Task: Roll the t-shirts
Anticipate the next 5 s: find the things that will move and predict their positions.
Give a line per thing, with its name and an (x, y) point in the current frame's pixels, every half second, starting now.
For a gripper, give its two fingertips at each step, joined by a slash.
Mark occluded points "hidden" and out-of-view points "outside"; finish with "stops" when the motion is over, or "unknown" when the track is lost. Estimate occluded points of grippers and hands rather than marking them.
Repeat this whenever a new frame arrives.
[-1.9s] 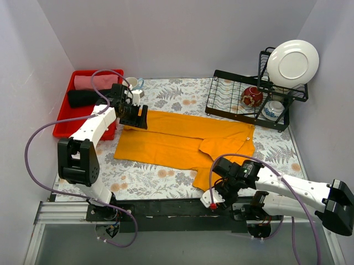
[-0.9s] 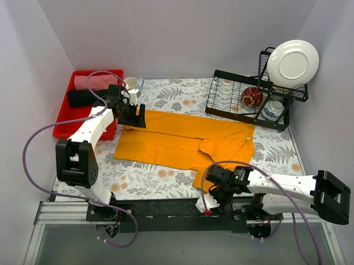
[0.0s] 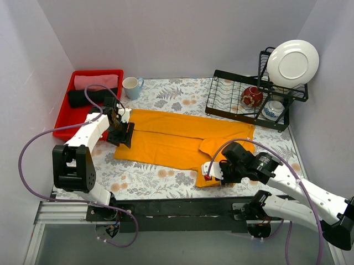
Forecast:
orange t-shirt: (189, 144) (189, 144) (189, 144) (189, 144) (190, 142) (191, 138) (191, 137) (191, 136) (190, 134) stops
robot's left gripper: (119, 146)/(130, 147) (109, 152)/(118, 153) (113, 156)/(118, 156) (113, 158)/(119, 158) (117, 158)/(118, 158) (120, 141)/(121, 141) (123, 131)/(124, 131) (126, 126)/(127, 126) (124, 124)/(125, 124) (124, 122)/(126, 122) (123, 117)/(128, 117)
robot's right gripper: (223, 177)/(223, 177) (223, 175)/(223, 175) (225, 175)/(225, 175) (226, 173)/(226, 173) (228, 171)/(228, 171) (239, 156)/(239, 156) (241, 150)/(241, 150) (244, 142)/(244, 142) (241, 128)/(241, 128) (239, 123)/(239, 123) (236, 119)/(238, 117)

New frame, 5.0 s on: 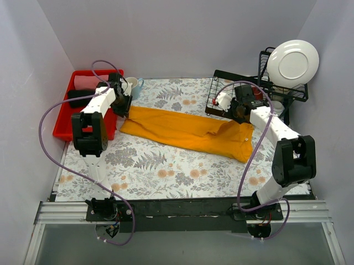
orange t-shirt: (189, 132) (189, 132) (189, 133) (188, 134) (186, 134) (185, 135) (184, 136) (183, 137) (182, 138) (180, 138) (179, 139)
robot's left gripper: (123, 117)/(128, 117) (122, 117)/(130, 119) (129, 129)/(135, 132) (125, 136)/(131, 139) (114, 169)/(120, 173) (122, 136)/(130, 142) (175, 129)/(182, 130) (187, 132)/(192, 132) (193, 137)/(194, 137) (191, 136)/(192, 136) (190, 134)/(191, 134)
robot's right gripper: (236, 119)/(238, 117) (238, 126)/(243, 119) (239, 148)/(243, 141) (242, 157)/(245, 150) (240, 151)/(243, 144) (235, 144)/(239, 138) (241, 150)/(245, 145) (239, 156)/(242, 153) stops

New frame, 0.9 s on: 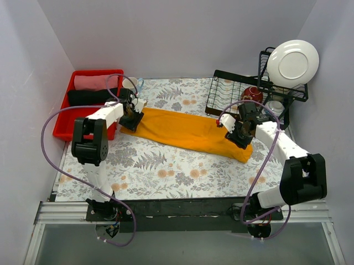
orange t-shirt: (189, 132) (188, 133) (187, 134) (186, 135) (184, 136) (183, 137) (182, 137) (181, 138) (180, 139) (178, 140) (177, 141)
robot's left gripper: (129, 128)/(135, 131) (126, 133)/(132, 136) (118, 161)/(124, 164) (112, 154)/(121, 160) (170, 126)/(177, 128) (185, 130)/(190, 130) (191, 137)/(195, 137) (192, 136)/(193, 136) (190, 134)/(191, 134) stops
robot's right gripper: (239, 147)/(243, 139) (242, 156)/(245, 149) (242, 156)/(245, 149) (235, 145)/(238, 138) (241, 148)/(244, 143) (240, 156)/(243, 153) (238, 154)/(241, 151) (238, 154)/(241, 151) (239, 155)/(242, 153) (233, 138)/(237, 135) (219, 132)/(223, 129)

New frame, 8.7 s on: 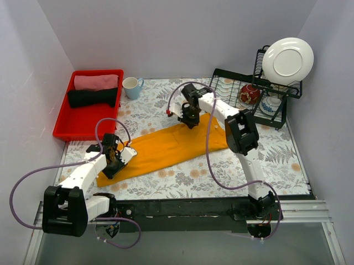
orange t-shirt: (168, 147) (168, 146) (168, 145) (168, 144) (168, 144) (168, 143) (168, 142) (168, 141) stops
robot's left gripper: (110, 175)/(112, 177) (113, 160)/(117, 164) (159, 130)/(160, 131) (175, 118)/(176, 119) (182, 100)/(183, 100) (168, 111)/(169, 112) (160, 134)/(161, 135) (161, 134)/(162, 134) (168, 137)/(169, 137) (154, 146)/(155, 147) (148, 160)/(148, 161)
robot's right gripper: (190, 128)/(190, 128) (159, 120)/(159, 120) (197, 81)/(200, 77) (223, 91)/(227, 87) (234, 99)/(239, 96) (235, 99)/(240, 95) (236, 102)/(241, 99) (235, 105)/(240, 102) (217, 107)/(221, 103) (188, 107)/(189, 107) (185, 110)/(186, 109)

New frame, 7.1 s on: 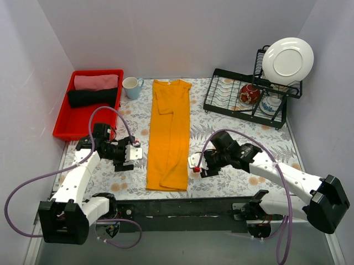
robot's left gripper: (134, 149)/(134, 167) (145, 168)/(143, 178) (149, 175)/(147, 187) (151, 183)/(150, 191) (151, 187)/(150, 190) (148, 188)/(147, 190) (149, 178)/(148, 180) (150, 168)/(150, 169) (150, 153)/(150, 158) (144, 154)/(143, 168) (152, 168)/(148, 179)
robot's right gripper: (201, 173)/(198, 162) (192, 177)/(187, 170) (189, 183)/(183, 175) (187, 188)/(181, 181) (184, 190)/(182, 188) (185, 189)/(185, 189) (185, 181)/(185, 181) (185, 170)/(185, 170) (182, 162)/(181, 158) (185, 151)/(186, 143) (188, 161)/(189, 154)

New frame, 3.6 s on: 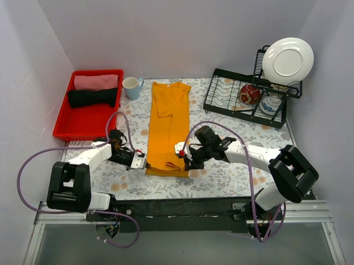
robot's left gripper: (151, 166)/(150, 167) (150, 149)/(149, 156) (146, 158)/(144, 173) (152, 167)/(148, 178) (152, 170)/(149, 176) (152, 169)/(152, 170) (156, 161)/(156, 162) (155, 160)/(155, 161) (155, 160)/(155, 161) (152, 162)/(153, 167) (156, 164)/(156, 178)
robot's right gripper: (184, 169)/(184, 169) (182, 155)/(182, 150) (185, 154)/(186, 147) (188, 161)/(189, 154) (189, 162)/(190, 155) (189, 164)/(189, 154) (182, 171)/(181, 160) (176, 176)/(175, 163) (177, 176)/(177, 163) (179, 167)/(179, 167) (180, 167)/(180, 167)

